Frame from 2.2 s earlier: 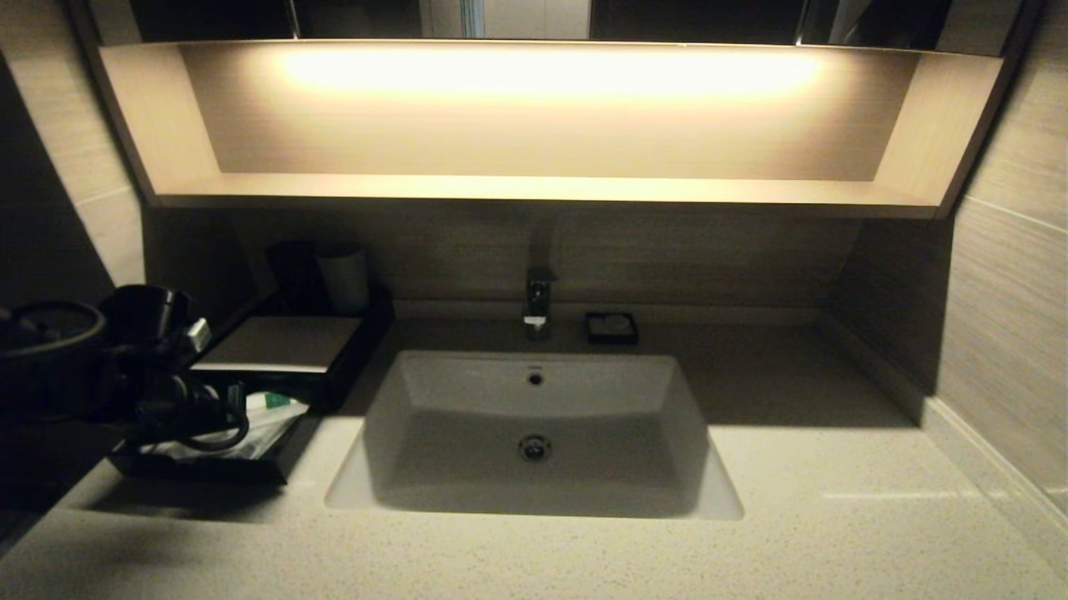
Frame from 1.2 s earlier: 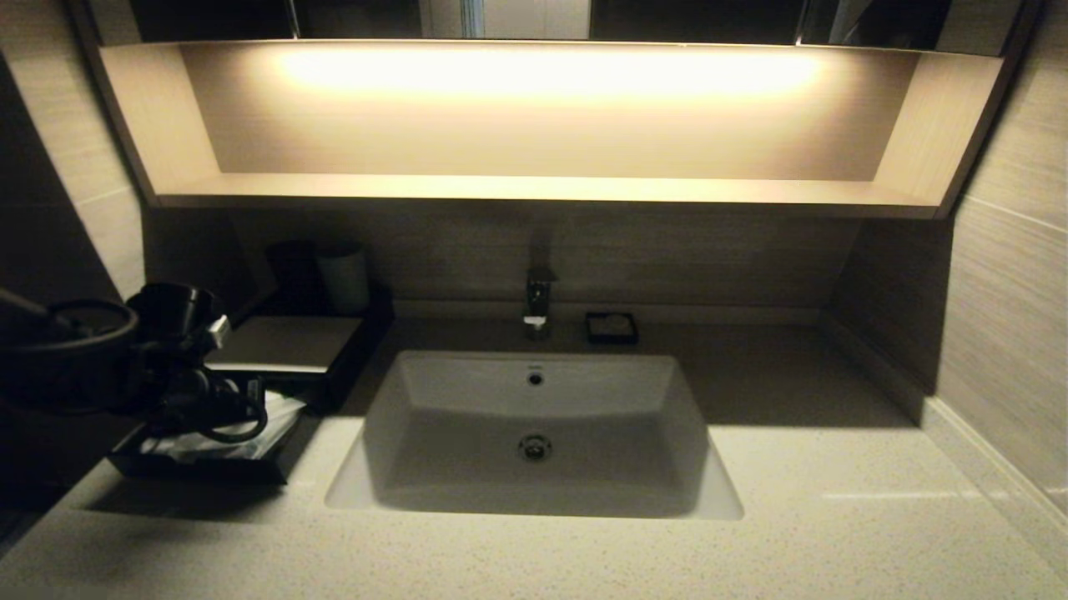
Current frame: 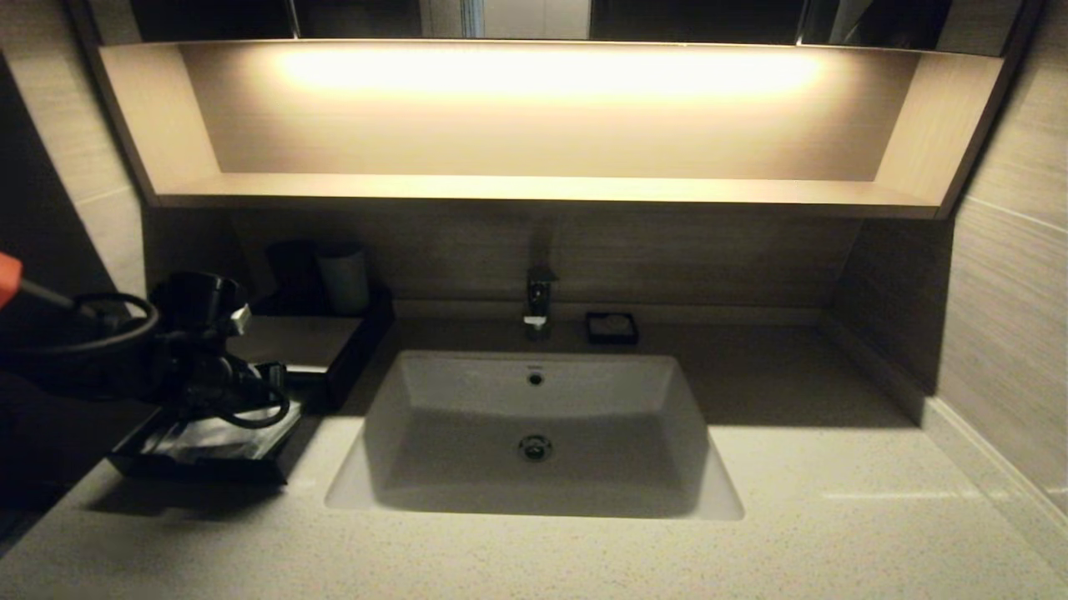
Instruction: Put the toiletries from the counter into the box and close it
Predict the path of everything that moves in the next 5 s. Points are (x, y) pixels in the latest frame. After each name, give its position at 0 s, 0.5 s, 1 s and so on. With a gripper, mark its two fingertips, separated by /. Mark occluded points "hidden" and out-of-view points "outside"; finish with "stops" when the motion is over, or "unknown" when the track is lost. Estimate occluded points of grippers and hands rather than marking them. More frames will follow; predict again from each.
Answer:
white toiletry packet with green label: (239, 428) (239, 428) (239, 428) (239, 428) (239, 428) (239, 428) (241, 423) (245, 416) (249, 410) (250, 407) hidden
black box drawer: (222, 435) (222, 435) (222, 435) (222, 435) (222, 435) (222, 435) (227, 429) (234, 421) (239, 414) (245, 407) (250, 399)
robot's left gripper: (258, 404)/(260, 404) (225, 399)/(228, 398) (198, 434)/(200, 434) (187, 454)/(189, 454) (186, 478)/(189, 478) (197, 483)/(199, 483) (212, 477)/(214, 477) (219, 467)/(221, 467) (223, 456)/(225, 456) (232, 448)/(235, 447) (238, 439)/(240, 439)

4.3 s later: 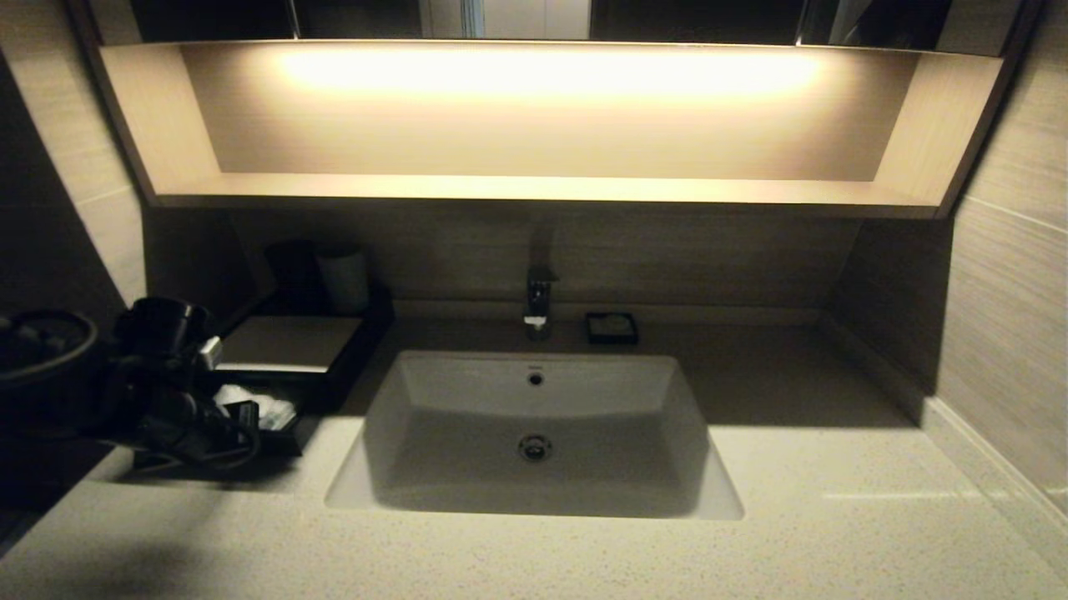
black box drawer: (242, 410) (248, 403) (253, 395) (259, 388) (265, 381) (268, 376) stops
robot's left gripper: (227, 452)/(229, 452) (236, 446)/(238, 446) (241, 434)/(243, 434) (250, 425)/(252, 424) (261, 412)/(263, 411) (266, 403)/(268, 402) (269, 396)/(271, 396) (272, 386)/(274, 386) (268, 392)/(270, 391) (237, 402)/(240, 401) (212, 403)/(215, 402)

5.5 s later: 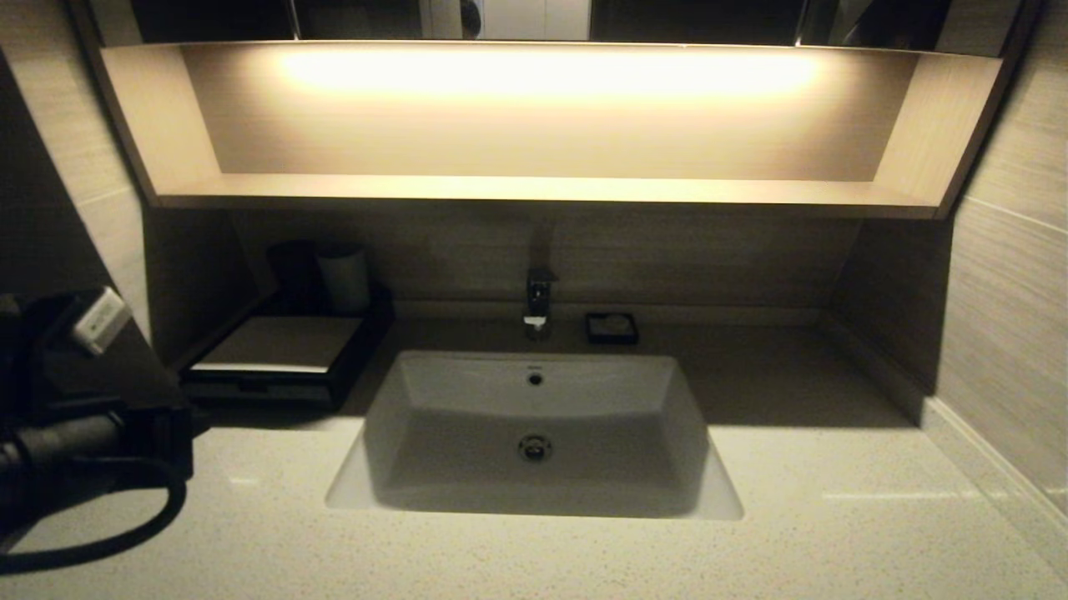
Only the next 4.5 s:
robot's left gripper: (192, 425)/(195, 424) (120, 468)/(124, 468) outside/(3, 523) outside outside outside stops

